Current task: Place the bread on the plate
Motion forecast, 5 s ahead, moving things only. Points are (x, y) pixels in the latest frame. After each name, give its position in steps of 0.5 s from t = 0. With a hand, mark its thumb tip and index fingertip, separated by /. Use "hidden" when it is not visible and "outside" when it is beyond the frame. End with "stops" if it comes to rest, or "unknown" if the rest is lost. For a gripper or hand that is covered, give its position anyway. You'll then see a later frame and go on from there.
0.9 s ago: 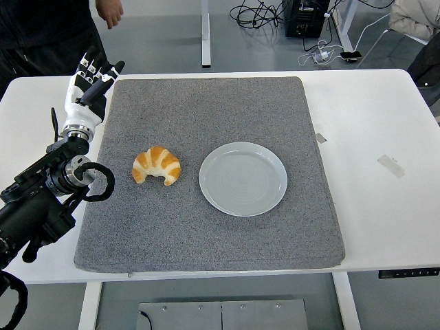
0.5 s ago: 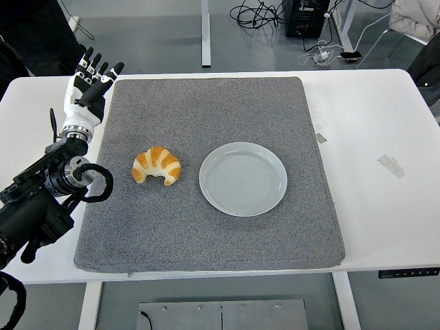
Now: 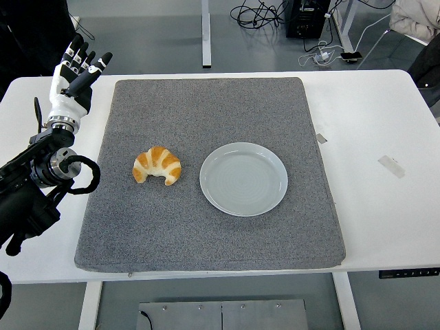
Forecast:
black and white robot hand: (111, 54)/(93, 52) (121, 43)/(101, 39) (141, 70)/(125, 30) (147, 110)/(151, 47) (136, 144)/(153, 82) (142, 168)/(161, 112) (149, 178)/(169, 125) (156, 181)/(177, 132) (163, 181)/(182, 137) (165, 179)/(184, 146) (166, 175)/(182, 153)

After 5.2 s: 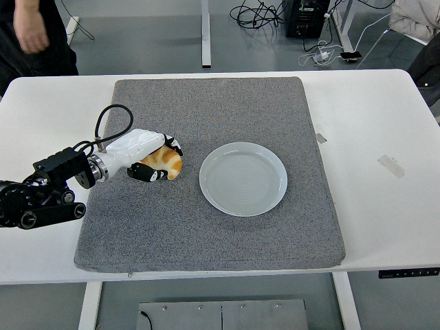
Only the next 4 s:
golden croissant: (159, 161) (182, 123) (231, 142) (240, 162) (238, 175) (240, 177) (241, 175) (246, 174) (245, 173)
black and white robot hand: (167, 173)/(181, 154) (188, 136)/(204, 117) (235, 152)/(255, 137) (245, 172)/(263, 157) (243, 185)/(262, 171) (245, 188)/(266, 169) (248, 176)/(275, 138) (253, 123)/(261, 72) (176, 64)/(151, 48)

